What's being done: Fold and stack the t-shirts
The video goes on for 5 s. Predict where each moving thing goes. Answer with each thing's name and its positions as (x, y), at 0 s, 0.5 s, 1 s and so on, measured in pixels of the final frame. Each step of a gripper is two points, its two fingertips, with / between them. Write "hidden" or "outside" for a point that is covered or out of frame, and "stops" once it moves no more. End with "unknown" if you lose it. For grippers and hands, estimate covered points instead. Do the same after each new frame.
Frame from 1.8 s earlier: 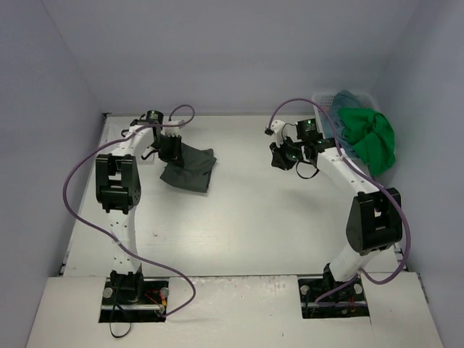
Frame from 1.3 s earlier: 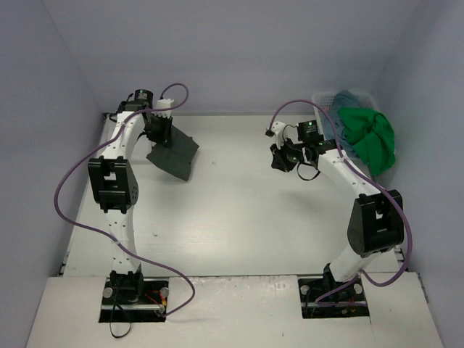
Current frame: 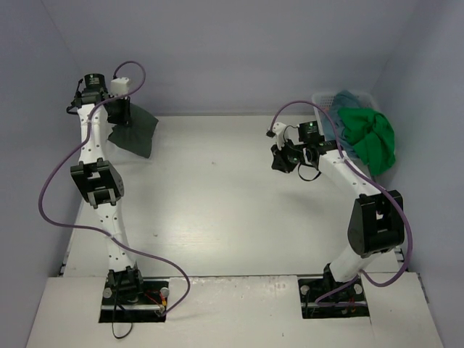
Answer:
folded dark grey t-shirt: (133, 130) (133, 136) (133, 139) (131, 139) stops
left gripper: (124, 127)/(128, 125) (123, 132)/(127, 131) (122, 138)/(130, 137) (119, 142)/(130, 139) (114, 138)/(123, 135) (109, 128)/(118, 127) (112, 129)/(121, 127) (117, 138)/(126, 137) (116, 140)/(125, 138) (115, 134)/(124, 132) (117, 134)/(126, 133)

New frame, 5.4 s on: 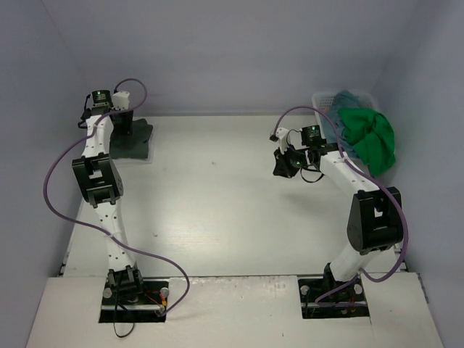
left gripper: (121, 136)/(130, 134) (123, 140)/(132, 138) (125, 143)/(133, 139) (128, 144)/(137, 140) (130, 144)/(139, 141) (126, 138)/(133, 135) (115, 133)/(123, 131) (111, 139)/(119, 138) (112, 146)/(119, 144) (131, 145)/(141, 143) (150, 144)/(162, 142)
right gripper: (273, 174)/(289, 178) (273, 174)/(289, 178) (273, 174)/(289, 178) (273, 174)/(289, 178) (273, 174)/(289, 178) (273, 174)/(289, 178) (273, 174)/(289, 178) (274, 174)/(289, 178) (275, 175)/(290, 178) (291, 158)/(303, 165) (306, 141)/(315, 151)

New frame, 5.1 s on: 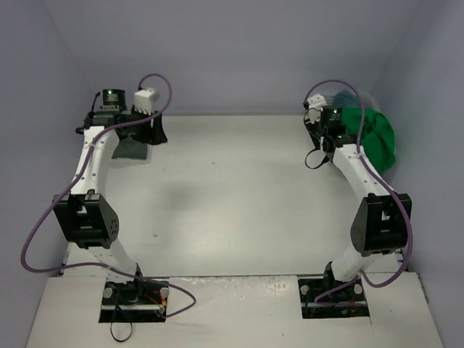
green t-shirt: (370, 138) (370, 138) (369, 138) (355, 138) (291, 142) (290, 216) (288, 236) (287, 233) (290, 226) stops
left gripper: (154, 144)/(167, 141) (157, 164)/(171, 162) (153, 179)/(165, 177) (151, 179)/(163, 175) (145, 180)/(157, 174) (143, 183)/(156, 175) (144, 184)/(158, 175) (151, 186)/(167, 178) (180, 198)/(196, 194) (218, 202)/(232, 205) (250, 206)/(264, 209)
right gripper: (310, 138)/(318, 148) (352, 133)/(364, 135) (365, 135)/(375, 137) (364, 117)/(367, 119) (342, 104)/(345, 107) (300, 147)/(303, 150) (281, 156)/(284, 158) (282, 161)/(285, 162) (304, 155)/(308, 156) (308, 153)/(312, 155) (332, 156)/(340, 159)

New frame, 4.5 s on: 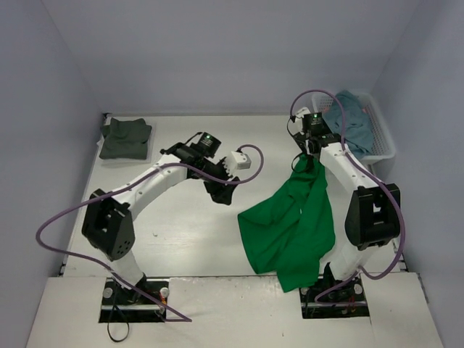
green t-shirt: (290, 225) (290, 224) (290, 224) (290, 224) (288, 223) (284, 219) (276, 215) (266, 214) (263, 213) stops
left gripper: (216, 202)/(230, 204) (248, 206)/(261, 209) (266, 212)/(280, 215) (270, 217)/(282, 220) (264, 210)/(273, 213) (244, 185)/(250, 186) (222, 165)/(226, 164) (209, 166)/(213, 164) (203, 168)/(206, 166) (202, 170)/(205, 169) (201, 171)/(204, 170)
right gripper: (306, 153)/(310, 154) (331, 156)/(339, 158) (343, 157)/(353, 160) (343, 157)/(354, 160) (336, 156)/(347, 161) (316, 153)/(326, 165) (293, 151)/(303, 171) (253, 165)/(268, 184) (231, 175)/(249, 193) (234, 177)/(251, 192) (236, 180)/(252, 193)

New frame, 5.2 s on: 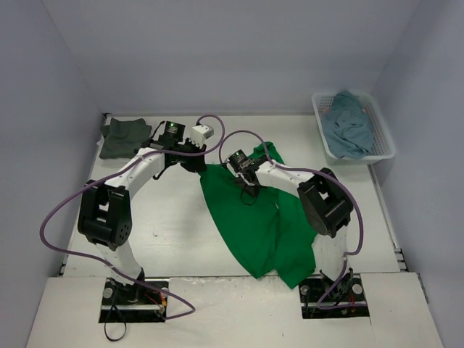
green t-shirt: (262, 213) (260, 211) (254, 205) (248, 190) (241, 170) (235, 149) (231, 173) (228, 200) (226, 222) stops
left gripper: (200, 172)/(204, 170) (196, 172)/(200, 170) (187, 172)/(190, 170) (162, 156)/(166, 154) (140, 139)/(143, 137) (118, 123)/(121, 120) (122, 138)/(125, 135) (129, 155)/(132, 153) (138, 171)/(141, 168) (151, 179)/(155, 177) (152, 187)/(155, 185)
right gripper: (236, 182)/(252, 194) (253, 175)/(257, 179) (276, 156)/(278, 159) (317, 138)/(320, 141) (329, 126)/(331, 130) (339, 115)/(341, 119) (328, 139)/(331, 142) (316, 166)/(319, 168) (303, 191)/(306, 194) (287, 206)/(295, 212) (275, 186)/(295, 203)

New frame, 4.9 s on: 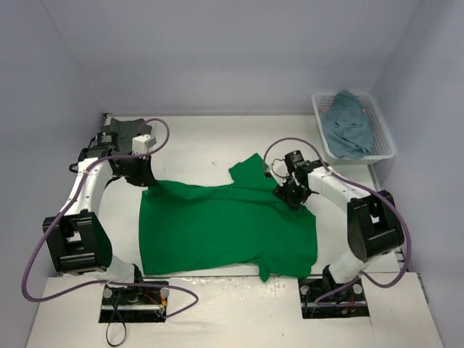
green t-shirt: (228, 224) (228, 224) (228, 224) (228, 224) (228, 224) (228, 224) (228, 224) (229, 223) (236, 208) (229, 200) (223, 191)
left gripper: (152, 186)/(155, 184) (152, 188)/(156, 186) (153, 192)/(157, 190) (154, 194)/(158, 192) (154, 194)/(158, 192) (154, 195)/(158, 193) (154, 196)/(157, 194) (153, 193)/(157, 191) (145, 172)/(149, 170) (137, 143)/(140, 140) (129, 114)/(132, 111)
right gripper: (275, 193)/(296, 208) (276, 158)/(292, 179) (270, 160)/(281, 181) (269, 159)/(279, 180) (266, 159)/(275, 180) (263, 160)/(271, 180) (261, 162)/(269, 180) (271, 170)/(275, 174) (298, 140)/(301, 143) (300, 123)/(303, 126) (302, 105)/(305, 108)

